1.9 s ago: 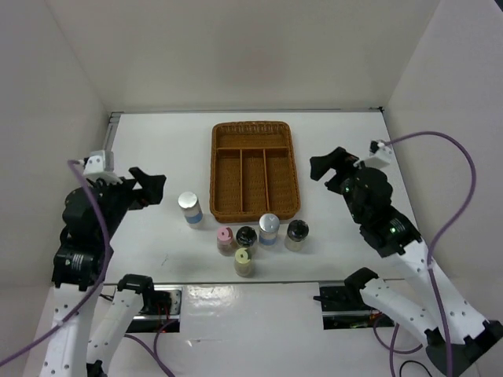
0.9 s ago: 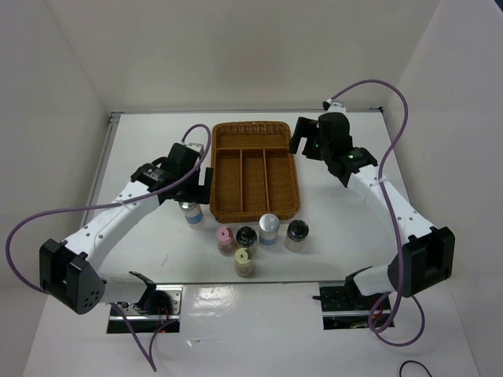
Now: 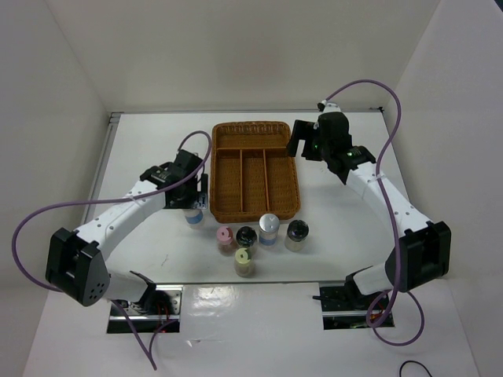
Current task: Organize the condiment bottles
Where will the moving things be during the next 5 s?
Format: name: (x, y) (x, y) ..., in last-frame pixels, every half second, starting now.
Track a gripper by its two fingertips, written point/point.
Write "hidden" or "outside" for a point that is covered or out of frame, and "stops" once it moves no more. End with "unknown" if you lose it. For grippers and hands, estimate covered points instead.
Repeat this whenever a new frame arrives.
silver-lid blue-label bottle: (191, 210) (191, 210) (186, 195) (194, 151) (215, 144) (225, 147) (227, 150) stops
robot's left gripper: (178, 207)/(203, 206) (178, 207)/(202, 206) (176, 204)/(196, 202) (181, 145)/(202, 144) (205, 141)/(223, 143) (215, 143)/(232, 145) (216, 148)/(233, 150) (217, 148)/(241, 152) (209, 132)/(236, 136) (192, 140)/(220, 143) (184, 142)/(213, 144)
robot's right gripper: (288, 147)/(314, 150) (288, 147)/(314, 149) (287, 148)/(313, 151) (289, 150)/(314, 153) (287, 154)/(313, 155) (281, 162)/(306, 159) (262, 181)/(286, 171) (257, 200)/(280, 188) (252, 222)/(275, 208) (258, 225)/(282, 213) (259, 229)/(279, 219)

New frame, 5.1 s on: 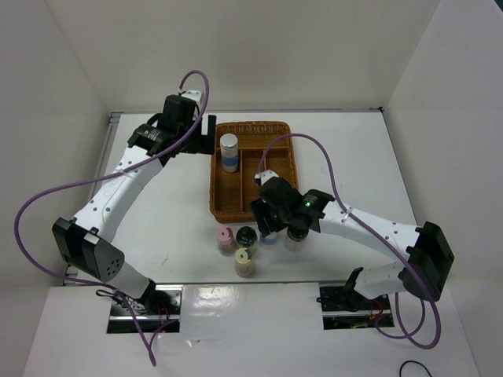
silver-lid blue-label bottle: (269, 230) (270, 229) (261, 181) (236, 168) (224, 166) (226, 168) stops
robot's left gripper: (183, 143)/(212, 145) (178, 144)/(207, 146) (167, 149)/(196, 149) (155, 169)/(183, 166) (150, 172)/(178, 168) (149, 172)/(176, 167) (151, 171)/(178, 167) (153, 171)/(180, 166) (157, 170)/(183, 167) (160, 173)/(186, 169) (163, 175)/(189, 172)
robot's right gripper: (260, 229)/(278, 219) (261, 226)/(277, 217) (252, 171)/(272, 163) (222, 164)/(240, 155) (212, 163)/(228, 154) (216, 163)/(232, 155) (218, 164)/(235, 157) (217, 167)/(241, 158) (259, 168)/(287, 168) (287, 210)/(308, 217) (295, 217)/(309, 222)

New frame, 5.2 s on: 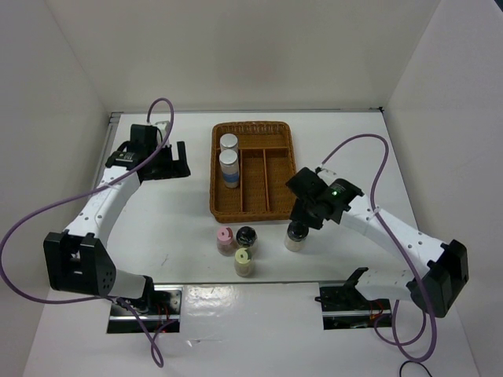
black-lid jar of white powder: (296, 235) (296, 235) (296, 235) (289, 229) (280, 222) (277, 195) (278, 171) (281, 153) stops
robot's left gripper: (164, 175)/(189, 172) (164, 174)/(189, 172) (164, 174)/(190, 171) (164, 175)/(190, 173) (165, 177)/(190, 174) (165, 177)/(190, 174) (164, 177)/(190, 174) (164, 177)/(190, 174) (164, 176)/(189, 173) (164, 165)/(191, 166) (178, 178)/(203, 183)
robot's right gripper: (295, 219)/(306, 223) (295, 222)/(304, 225) (297, 225)/(301, 226) (294, 225)/(299, 226) (282, 211)/(287, 212) (275, 182)/(280, 182) (289, 152)/(294, 152) (280, 137)/(285, 137) (278, 142)/(283, 142) (268, 140)/(293, 139) (252, 166)/(280, 156)

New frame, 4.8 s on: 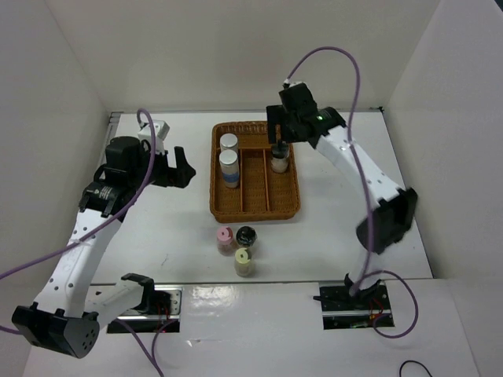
black-lid jar of brown spice: (247, 240) (247, 240) (247, 240) (247, 240) (247, 240) (247, 240) (247, 239) (251, 237) (266, 222) (288, 182) (283, 175)
robot's left gripper: (170, 167)/(196, 172) (169, 177)/(196, 179) (163, 180)/(191, 180) (161, 182)/(189, 182) (160, 184)/(188, 185) (160, 185)/(188, 185) (160, 186)/(188, 185) (160, 185)/(187, 185) (160, 185)/(187, 185) (160, 185)/(188, 184) (162, 182)/(190, 181)
robot's right gripper: (273, 138)/(301, 135) (240, 219)/(262, 207) (234, 234)/(251, 224) (241, 236)/(252, 229) (241, 233)/(253, 227) (239, 231)/(248, 226) (241, 231)/(251, 226) (245, 231)/(252, 227) (261, 211)/(269, 208) (285, 171)/(293, 169) (279, 162)/(287, 160)

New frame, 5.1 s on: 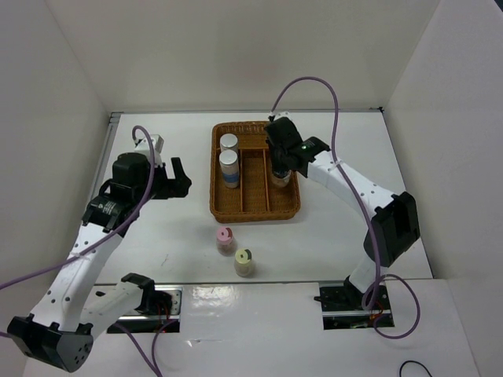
pink-lid spice bottle: (226, 240) (226, 240) (226, 240) (226, 240) (226, 240) (226, 240) (226, 240) (226, 239) (230, 205) (263, 166) (254, 146)
robot's left gripper: (163, 181)/(190, 181) (167, 180)/(194, 179) (169, 180)/(195, 179) (159, 180)/(186, 174) (155, 182)/(181, 175) (151, 180)/(177, 173) stops
robot's right gripper: (278, 163)/(285, 161) (278, 162)/(286, 161) (270, 158)/(297, 153) (222, 217)/(246, 199) (211, 238)/(234, 221) (212, 242)/(231, 228) (214, 240)/(231, 229) (219, 241)/(233, 232) (219, 214)/(235, 206) (257, 163)/(273, 160) (248, 143)/(263, 140)

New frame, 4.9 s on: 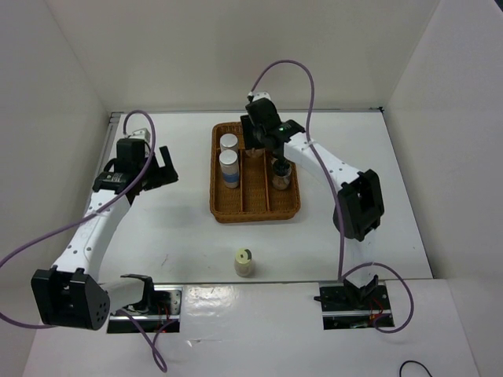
pink-lid spice bottle: (254, 145) (253, 154) (254, 158) (254, 159) hidden (254, 159) (254, 159) (254, 159) (254, 159) (254, 159) hidden
yellow-lid spice bottle: (244, 262) (244, 262) (244, 262) (244, 262) (244, 262) (244, 262) (244, 262) (244, 262) (246, 260) (262, 175) (256, 174)
robot's right gripper: (249, 142)/(264, 139) (247, 153)/(261, 150) (246, 158)/(264, 154) (244, 148)/(265, 144) (226, 193)/(248, 179) (230, 253)/(252, 236) (231, 260)/(252, 245) (235, 260)/(251, 249) (236, 253)/(249, 245) (257, 168)/(273, 165) (246, 169)/(260, 165)

